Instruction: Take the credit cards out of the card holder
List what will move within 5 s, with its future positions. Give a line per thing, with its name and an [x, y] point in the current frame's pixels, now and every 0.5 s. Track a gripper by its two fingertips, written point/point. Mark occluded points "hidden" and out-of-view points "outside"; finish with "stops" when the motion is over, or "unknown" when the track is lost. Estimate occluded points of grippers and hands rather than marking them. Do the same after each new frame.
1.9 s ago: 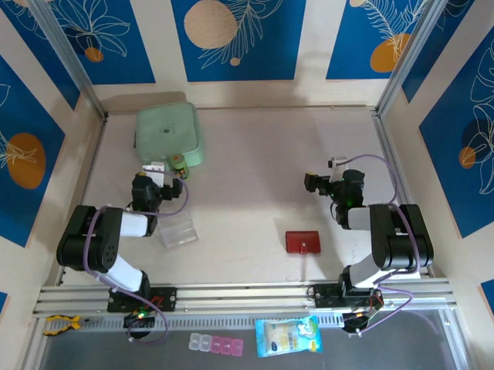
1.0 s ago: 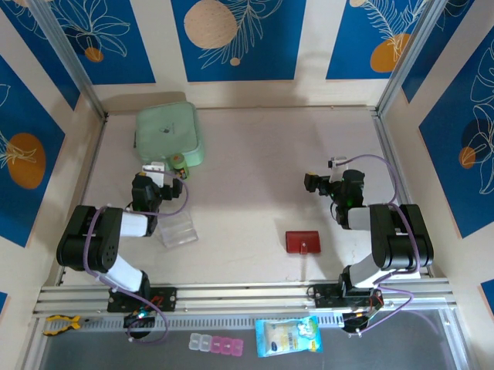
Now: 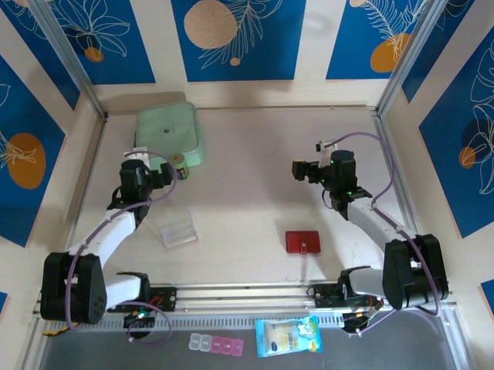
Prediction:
clear plastic tray: [177, 229] [177, 229] [177, 229] [177, 229] [177, 229] [191, 215] [222, 187] [247, 166] [247, 169] stops
robot's left gripper: [134, 168]/[161, 163] [141, 196]/[163, 186] [151, 222]/[162, 216] [155, 224]/[160, 222] [157, 223]/[158, 222] [163, 217]/[164, 216] [213, 176]/[214, 176] [238, 156]/[238, 156] [235, 162]/[236, 162] [233, 164]/[237, 164] [227, 159]/[233, 158]
robot's right gripper: [306, 157]/[333, 157] [277, 172]/[303, 169] [274, 176]/[300, 173] [273, 177]/[299, 173] [273, 178]/[299, 174] [276, 176]/[303, 173] [286, 179]/[314, 176] [297, 176]/[327, 174] [301, 178]/[331, 176] [303, 181]/[333, 181] [311, 188]/[336, 202]

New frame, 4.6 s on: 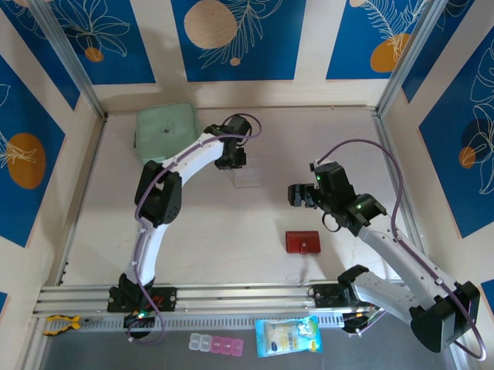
red card holder: [303, 242] [303, 242] [303, 242] [303, 242] [303, 242] [302, 240] [295, 236] [265, 226] [246, 221] [244, 222] [241, 223]
robot's left gripper: [232, 165]/[236, 164] [224, 158]/[231, 158] [202, 167]/[211, 168] [189, 169]/[199, 172] [191, 172]/[201, 175] [189, 171]/[200, 174] [190, 170]/[201, 174] [192, 178]/[202, 179] [189, 198]/[200, 197] [200, 202]/[209, 200] [222, 212]/[222, 212]
robot's right gripper: [303, 183]/[333, 183] [313, 189]/[335, 208] [314, 220]/[320, 247] [316, 224]/[318, 249] [317, 227]/[321, 251] [317, 230]/[321, 250] [312, 221]/[320, 238] [275, 205]/[289, 215] [238, 206]/[256, 206] [240, 206]/[261, 206] [241, 204]/[260, 203]

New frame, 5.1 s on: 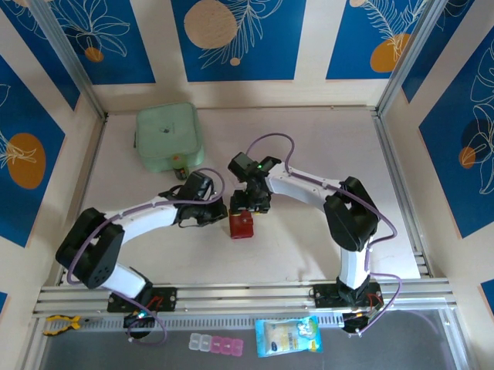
robot's right gripper: [242, 206]/[258, 205] [245, 211]/[254, 211] [246, 214]/[255, 213] [249, 214]/[253, 214] [251, 213]/[251, 213] [254, 212]/[254, 212] [261, 212]/[264, 212] [259, 213]/[264, 213] [261, 215]/[262, 215] [263, 211]/[264, 211] [263, 203]/[264, 203]

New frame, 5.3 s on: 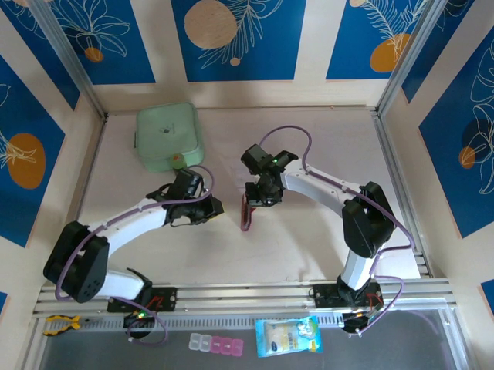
robot's left gripper: [218, 211]/[222, 209] [218, 206]/[222, 205] [227, 215]/[229, 214] [233, 216]/[233, 215] [229, 219]/[230, 219] [227, 222]/[227, 222] [227, 222]/[227, 222] [229, 219]/[229, 219] [229, 218]/[230, 217] [228, 218]/[229, 218] [225, 216]/[225, 215]
robot's right gripper: [260, 198]/[261, 198] [256, 197]/[256, 197] [275, 200]/[276, 200] [286, 205]/[287, 205] [284, 209]/[285, 209] [287, 208]/[293, 208] [285, 195]/[295, 195] [268, 202]/[280, 202] [278, 210]/[291, 210] [276, 211]/[288, 210] [267, 211]/[278, 210]

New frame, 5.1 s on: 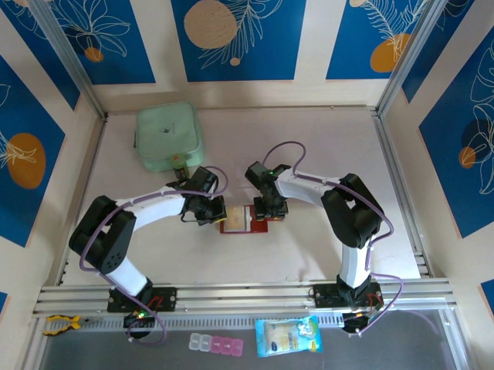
robot's left gripper: [224, 216]/[224, 216] [224, 216]/[224, 216] [228, 212]/[229, 211] [234, 214]/[234, 213] [234, 214]/[235, 214] [234, 216]/[234, 216] [234, 216]/[234, 216] stops
robot's right gripper: [268, 211]/[279, 210] [273, 210]/[285, 209] [272, 202]/[284, 202] [253, 202]/[263, 203] [249, 207]/[256, 208] [248, 209]/[254, 210] [250, 211]/[255, 211] [254, 211]/[258, 212] [251, 209]/[256, 210] [248, 208]/[253, 210] [248, 211]/[252, 212]

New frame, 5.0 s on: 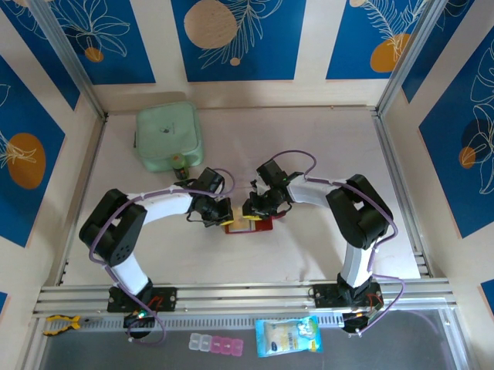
gold credit card: [240, 218] [241, 218] [243, 218] [243, 218] [243, 218] [243, 218] [243, 218] [245, 218] [252, 213] [256, 202] [254, 188]
robot's right gripper: [248, 211]/[253, 212] [248, 212]/[251, 212] [252, 211]/[256, 212] [252, 206]/[257, 207] [255, 208]/[260, 209] [254, 211]/[258, 212] [251, 210]/[254, 211] [252, 211]/[253, 212] [263, 207]/[264, 207] [265, 196]/[265, 196] [263, 180]/[263, 180]

